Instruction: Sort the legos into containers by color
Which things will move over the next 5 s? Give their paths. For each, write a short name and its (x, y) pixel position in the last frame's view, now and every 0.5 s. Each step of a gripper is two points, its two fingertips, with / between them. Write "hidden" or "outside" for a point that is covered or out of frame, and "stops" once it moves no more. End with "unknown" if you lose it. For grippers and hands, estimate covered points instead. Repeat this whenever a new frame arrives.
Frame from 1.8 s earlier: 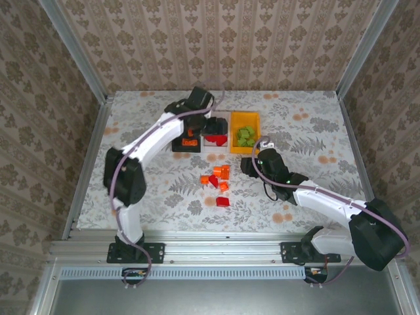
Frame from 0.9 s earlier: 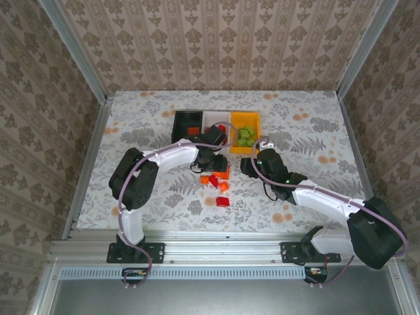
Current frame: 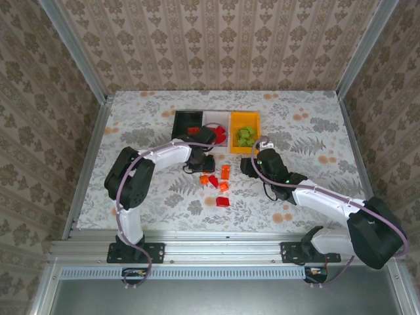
small orange lego brick: (207, 170) hidden hidden hidden (194, 136) stops
long orange lego brick: (225, 172) (225, 172) (225, 172) (225, 172) (225, 172) (225, 170) (219, 159) (187, 134) stops
robot's left gripper: (204, 169)/(210, 170) (183, 123)/(189, 122) (184, 133)/(195, 131) (215, 144)/(232, 146) (219, 171)/(233, 174) (221, 174)/(229, 175) (226, 162)/(230, 163) (188, 128)/(193, 127) (182, 132)/(198, 130) (188, 169)/(205, 168) (166, 181)/(183, 175)
robot's right gripper: (244, 160)/(256, 160) (244, 160)/(256, 160) (245, 160)/(257, 160) (247, 159)/(260, 159) (256, 158)/(273, 161) (257, 158)/(273, 161) (258, 157)/(274, 160) (258, 157)/(273, 160) (257, 158)/(272, 161) (236, 165)/(250, 164) (210, 184)/(222, 176)

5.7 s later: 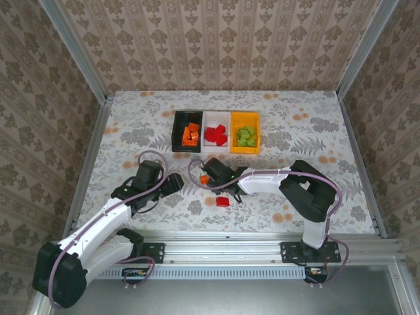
robot's left gripper: (164, 188)/(179, 181) (163, 190)/(179, 183) (161, 192)/(180, 182) (160, 192)/(179, 183) (164, 178)/(183, 169) (170, 183)/(187, 173) (169, 184)/(186, 174) (169, 183)/(185, 173) (168, 182)/(185, 172) (164, 124)/(180, 110) (161, 132)/(171, 114)
robot's right gripper: (214, 182)/(218, 179) (216, 169)/(220, 167) (218, 124)/(223, 123) (210, 128)/(218, 125) (216, 139)/(226, 135) (222, 199)/(235, 190) (223, 209)/(235, 200) (218, 202)/(229, 193) (220, 197)/(226, 193) (212, 141)/(219, 138) (211, 137)/(217, 135)

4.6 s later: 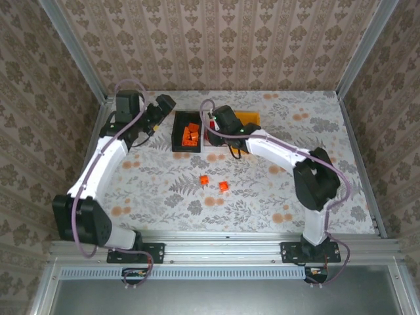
small orange lego brick: (204, 179) (204, 179) (204, 179) (204, 179) hidden hidden (204, 179) (205, 180) (205, 177) (201, 161) (198, 146)
robot's left gripper: (160, 121)/(173, 105) (164, 134)/(173, 116) (168, 134)/(177, 116) (190, 144)/(204, 131) (190, 175)/(211, 171) (193, 184)/(211, 182) (199, 178)/(210, 176) (201, 178)/(209, 177) (202, 178)/(208, 177) (185, 130)/(192, 128) (182, 131)/(193, 128)
robot's right gripper: (211, 135)/(218, 133) (209, 135)/(216, 133) (210, 136)/(221, 132) (239, 157)/(253, 154) (247, 161)/(262, 159) stops

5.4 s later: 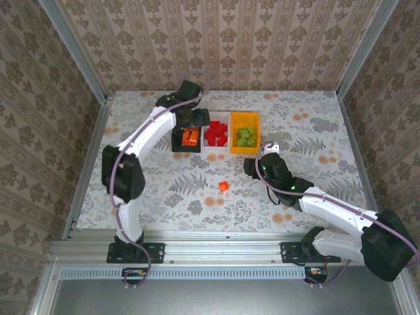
small orange lego brick: (224, 186) (224, 186) (224, 186) hidden hidden hidden hidden hidden hidden (193, 125) (193, 125)
robot's left gripper: (186, 125)/(205, 122) (217, 182)/(238, 180) (220, 186)/(237, 184) (219, 186)/(235, 184) (217, 187)/(232, 185) (216, 185)/(225, 184) (211, 177)/(216, 177) (189, 121)/(193, 120) (186, 127)/(194, 125) (176, 128)/(197, 126) (143, 152)/(171, 152)
robot's right gripper: (248, 159)/(262, 159) (260, 158)/(276, 160) (262, 157)/(278, 159) (261, 157)/(277, 159) (260, 157)/(276, 159) (260, 157)/(275, 159) (260, 157)/(275, 160) (258, 158)/(274, 160) (258, 159)/(273, 161) (257, 158)/(274, 160) (242, 151)/(264, 150)

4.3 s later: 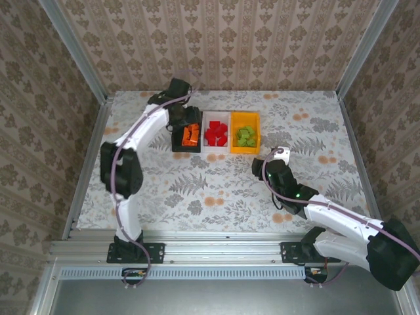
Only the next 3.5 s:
robot's left gripper: (184, 123)/(197, 120) (153, 148)/(179, 147) (130, 156)/(155, 157) (122, 157)/(145, 156) (126, 147)/(149, 146) stops
robot's right gripper: (258, 159)/(273, 161) (251, 157)/(271, 157) (224, 151)/(246, 146) (242, 144)/(267, 140) (274, 148)/(298, 146) (282, 143)/(305, 143) stops

